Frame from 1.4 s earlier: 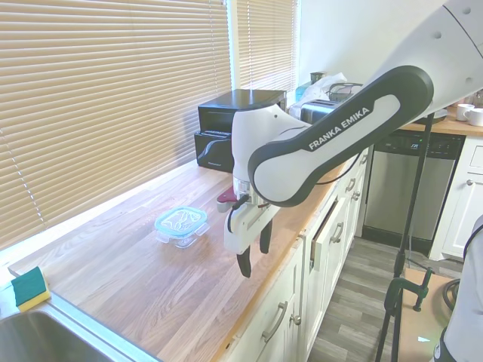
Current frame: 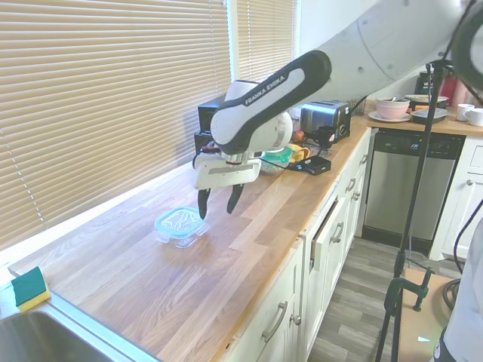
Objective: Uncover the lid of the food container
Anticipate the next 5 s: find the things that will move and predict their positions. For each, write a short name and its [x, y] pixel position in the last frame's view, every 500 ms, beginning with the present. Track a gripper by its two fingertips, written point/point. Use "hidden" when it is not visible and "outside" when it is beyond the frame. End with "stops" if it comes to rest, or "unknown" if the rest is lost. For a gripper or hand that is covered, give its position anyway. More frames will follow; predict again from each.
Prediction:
clear lid with blue rim: [181, 222] [181, 222] [181, 222] [181, 222] [181, 222] [181, 222] [181, 221] [178, 217] [171, 216] [154, 223] [126, 239]
robot gripper: [203, 219]/[229, 213] [194, 213]/[220, 212] [187, 209]/[212, 213] [182, 211]/[209, 215] [176, 212]/[205, 217] [176, 210]/[204, 216] [179, 209]/[200, 213] [182, 206]/[196, 207] [177, 196]/[183, 197] [156, 197]/[160, 197] [118, 214]/[122, 215]

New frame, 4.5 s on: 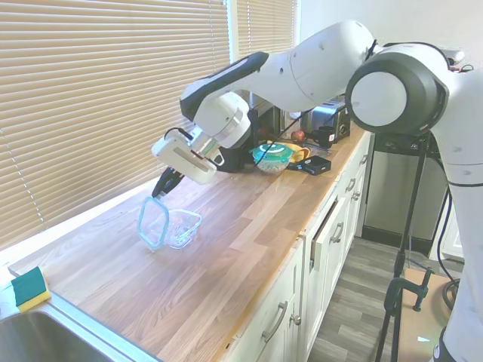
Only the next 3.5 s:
clear lid with blue rim: [153, 223] [124, 240] [132, 237] [141, 233] [146, 251] [150, 268] [153, 278] [153, 278]
robot gripper: [154, 197]/[158, 198] [115, 215]/[120, 216] [121, 213]/[125, 214] [129, 213]/[133, 213] [127, 247]/[131, 245] [125, 280]/[128, 278] [125, 298]/[128, 295] [121, 294]/[130, 287]

